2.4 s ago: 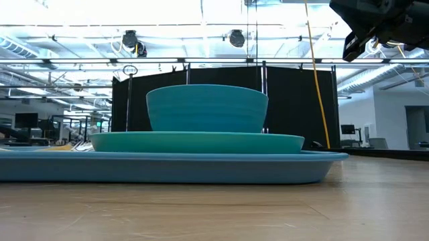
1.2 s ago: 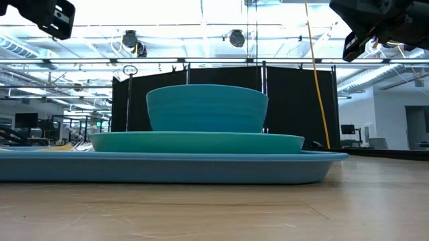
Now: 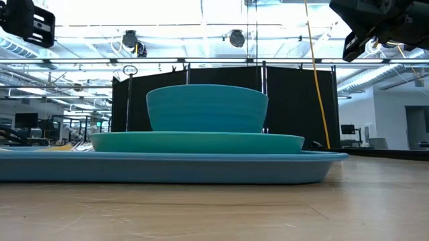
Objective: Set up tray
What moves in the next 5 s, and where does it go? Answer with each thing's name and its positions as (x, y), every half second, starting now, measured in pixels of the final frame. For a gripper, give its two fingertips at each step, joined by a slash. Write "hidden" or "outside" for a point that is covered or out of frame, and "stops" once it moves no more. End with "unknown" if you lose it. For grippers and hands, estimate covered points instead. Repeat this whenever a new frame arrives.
robot's left gripper: outside (22, 6)/outside (27, 17)/outside (28, 32)/outside (17, 39)/outside (31, 43)/outside (34, 31)/outside stops
robot's right gripper: (329, 21)/(329, 21) (329, 21)/(329, 21) (329, 22)/(329, 22) (329, 22)/(329, 22) (329, 23)/(329, 23) (329, 23)/(329, 23) (329, 23)/(329, 23) (329, 23)/(329, 23) (324, 49)/(324, 50) (339, 55)/(339, 55) (340, 58)/(340, 58)

